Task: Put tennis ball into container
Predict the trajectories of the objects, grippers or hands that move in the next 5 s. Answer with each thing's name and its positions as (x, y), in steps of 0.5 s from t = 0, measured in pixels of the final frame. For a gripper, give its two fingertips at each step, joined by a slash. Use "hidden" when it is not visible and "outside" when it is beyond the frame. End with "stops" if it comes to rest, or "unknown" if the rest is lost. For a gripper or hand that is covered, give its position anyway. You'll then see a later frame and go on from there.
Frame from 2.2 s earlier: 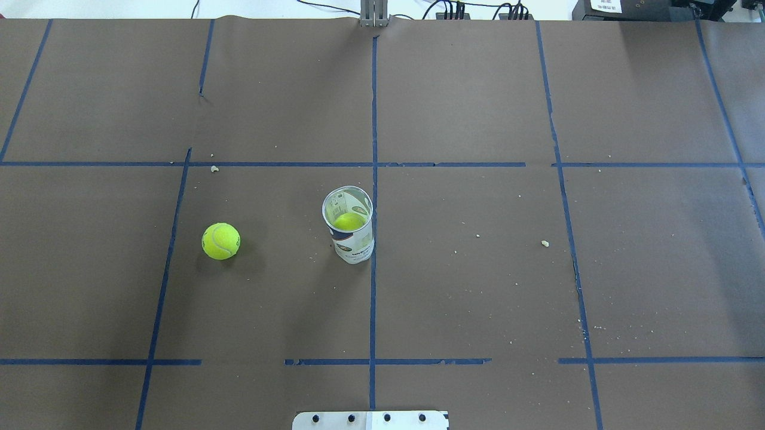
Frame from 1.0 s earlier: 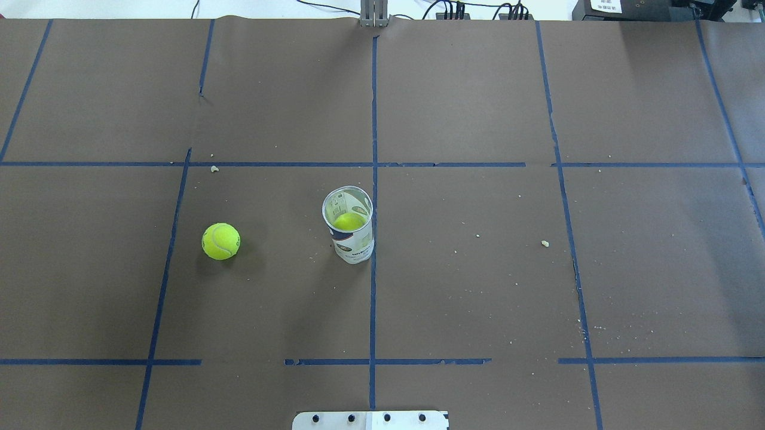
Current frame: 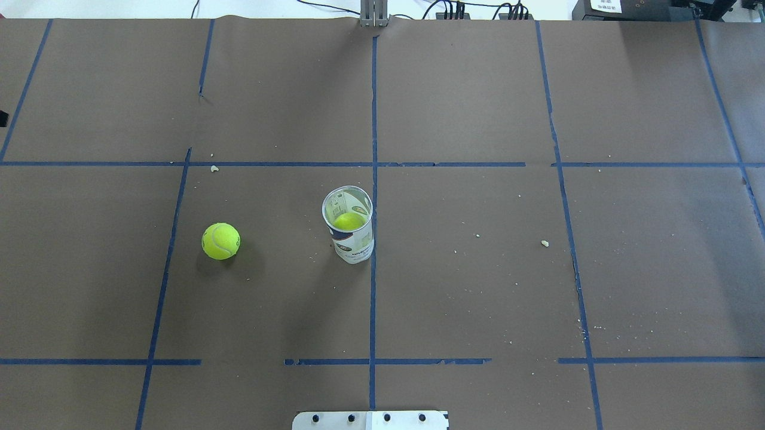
yellow tennis ball: (221, 241) (221, 241) (221, 241) (221, 241) (221, 241) (221, 240) (219, 234) (217, 228) (237, 209) (277, 188) (326, 181)
robot's left gripper: (2, 126)/(56, 124) (132, 174)/(182, 165) (176, 207)/(224, 197) (191, 229)/(236, 219) (196, 237)/(240, 228) (200, 243)/(243, 235) (211, 244)/(243, 238) (206, 236)/(239, 230) (217, 209)/(254, 199) (260, 197)/(298, 181) (315, 186)/(352, 170)

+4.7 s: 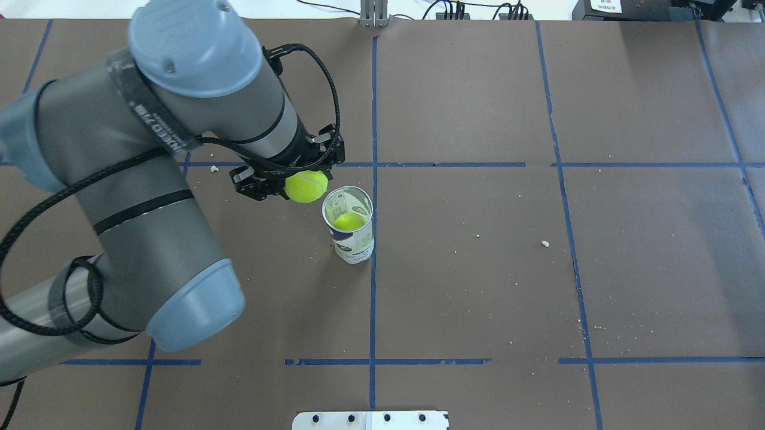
yellow tennis ball: (306, 180) (346, 183) (349, 196) (347, 208) (347, 213) stops
robot's left gripper: (287, 191)/(325, 174) (330, 191)/(366, 175) (329, 199)/(365, 183) (319, 201)/(371, 178) (292, 204)/(348, 184) (193, 148)/(252, 146) (45, 101)/(101, 114) outside outside outside outside

